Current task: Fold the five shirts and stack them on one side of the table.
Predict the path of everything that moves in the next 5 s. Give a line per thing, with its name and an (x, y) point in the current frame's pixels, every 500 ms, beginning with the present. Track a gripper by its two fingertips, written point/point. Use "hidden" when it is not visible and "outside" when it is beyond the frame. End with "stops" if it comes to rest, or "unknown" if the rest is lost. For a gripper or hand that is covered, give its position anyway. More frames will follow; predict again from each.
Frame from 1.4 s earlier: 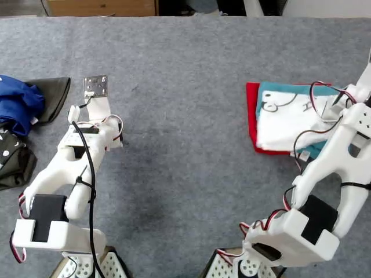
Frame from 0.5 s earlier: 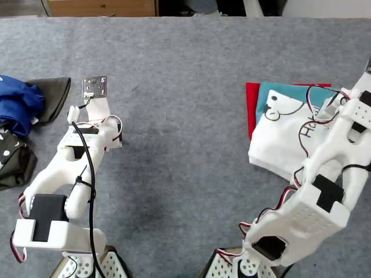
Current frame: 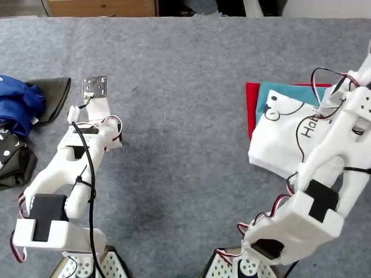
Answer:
blue printed shirt: (14, 105) (14, 105) (13, 106) (14, 105) (31, 109) (101, 137) (134, 157) (131, 164) (135, 163) (147, 159) (160, 154)
left gripper: (119, 144)/(114, 144) outside outside outside outside (123, 123)/(119, 122) (127, 141)/(112, 138) (87, 153)/(62, 153) (51, 152)/(26, 155) (38, 151)/(15, 155) (26, 150)/(4, 155)
right gripper: (329, 118)/(343, 125) (307, 123)/(319, 128) (285, 128)/(294, 130) (268, 132)/(275, 132) (268, 132)/(275, 132) (268, 132)/(275, 132) (266, 132)/(273, 132) (223, 142)/(237, 138) (196, 147)/(211, 141) (196, 143)/(207, 139) (196, 140)/(203, 137)

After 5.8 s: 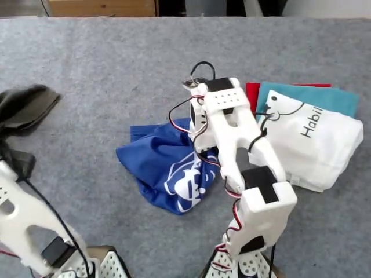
blue printed shirt: (171, 163) (170, 165) (171, 165) (169, 164) (161, 156) (150, 147) (144, 141) (143, 141) (143, 141) (145, 143) (106, 135)
dark olive shirt: (15, 129) (7, 160) (6, 157) stops
left gripper: (7, 145)/(2, 148) outside (4, 125)/(0, 129) outside outside outside outside outside (52, 96)/(32, 104) outside outside
right gripper: (209, 155)/(214, 152) (200, 157)/(207, 154) (158, 156)/(165, 152) (136, 151)/(142, 147) (137, 135)/(143, 131) (143, 116)/(149, 113) (159, 95)/(169, 91) (176, 97)/(192, 91) (153, 146)/(169, 137) (133, 180)/(140, 173) (99, 137)/(104, 133)

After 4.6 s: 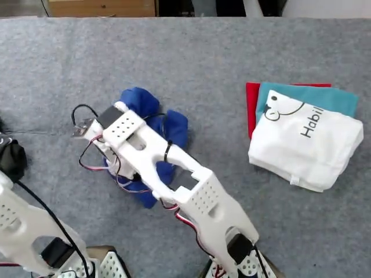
blue printed shirt: (146, 145) (96, 132) (134, 141) (161, 139) (169, 135) (170, 134) (170, 134) (170, 134) (170, 134) (166, 126) (120, 118)
left gripper: outside outside outside (54, 129)/(32, 134) (126, 169)/(105, 158) (166, 191)/(147, 173) (193, 208)/(177, 185) (204, 214)/(190, 191) (201, 209)/(194, 197) (181, 171)/(177, 167) (77, 129)/(72, 128)
right gripper: (136, 178)/(141, 174) (90, 126)/(95, 122) (151, 138)/(156, 135) (189, 127)/(195, 124) (210, 108)/(225, 104) (257, 98)/(274, 98) (311, 91)/(327, 95) (333, 88)/(349, 94) (333, 88)/(349, 94) (331, 87)/(347, 93) (252, 90)/(270, 89)

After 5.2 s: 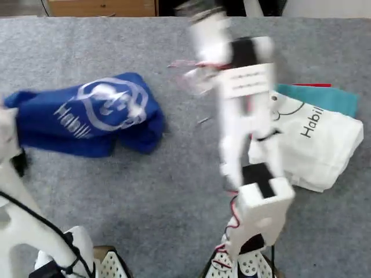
blue printed shirt: (90, 116) (75, 133) (68, 144) (93, 142) (115, 130) (136, 47) (138, 101) (123, 155) (134, 163) (138, 166) (138, 166)
left gripper: (16, 116)/(10, 117) outside (2, 159)/(0, 162) (18, 147)/(13, 149) (27, 97)/(22, 99) (35, 13)/(30, 15) (59, 63)/(54, 65) (54, 127)/(49, 130) (49, 148)/(45, 150) (48, 160)/(44, 162) (48, 162)/(44, 164)
right gripper: (200, 93)/(219, 87) (155, 129)/(171, 119) (131, 147)/(139, 140) (163, 144)/(168, 140) (197, 130)/(202, 127) (214, 20)/(221, 18) (205, 74)/(211, 71) (177, 170)/(181, 165) (187, 153)/(201, 143) (175, 138)/(191, 127) (166, 132)/(182, 122)

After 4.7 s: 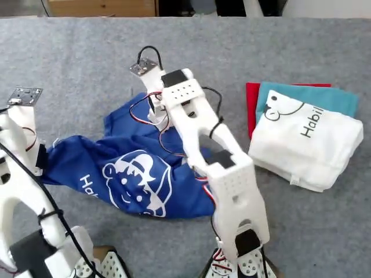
blue printed shirt: (138, 166) (138, 166) (138, 166) (138, 166) (139, 167) (144, 171) (145, 172) (145, 172) (145, 172) (145, 172) (141, 138)
left gripper: (48, 162)/(44, 164) (48, 162)/(44, 164) (47, 163)/(43, 164) (47, 163)/(43, 164) (48, 165)/(44, 167) (48, 166)/(44, 167) (48, 166)/(44, 167) (48, 166)/(44, 167) (48, 166)/(44, 167) (48, 166)/(44, 167) (33, 124)/(28, 126)
right gripper: (163, 132)/(179, 122) (168, 132)/(184, 122) (173, 131)/(188, 123) (166, 137)/(180, 128) (173, 143)/(181, 138) (188, 153)/(194, 149) (187, 132)/(200, 126) (173, 119)/(188, 113) (170, 121)/(183, 115) (170, 122)/(176, 119) (187, 58)/(193, 56)

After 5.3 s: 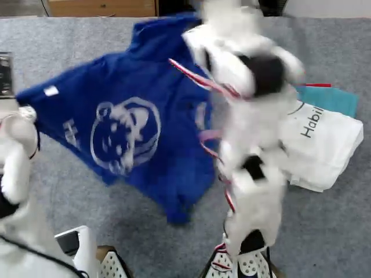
blue printed shirt: (138, 117) (188, 110) (162, 139) (139, 100) (144, 117) (148, 133) (147, 135) (146, 137) stops
left gripper: (24, 100)/(19, 101) outside (7, 113)/(1, 114) (44, 53)/(39, 54) (59, 92)/(54, 92) (77, 130)/(72, 129) (70, 149)/(65, 148) (63, 151)/(58, 150) (65, 155)/(61, 155) (66, 162)/(60, 161) (65, 165)/(49, 163)
right gripper: (197, 20)/(203, 17) (359, 30)/(368, 30) (306, 3)/(314, 1) (206, 3)/(213, 1) (204, 42)/(210, 39) (213, 90)/(219, 88) (216, 128)/(222, 125) (217, 167)/(223, 164) (214, 183)/(220, 179) (214, 187)/(220, 183) (214, 183)/(225, 175)

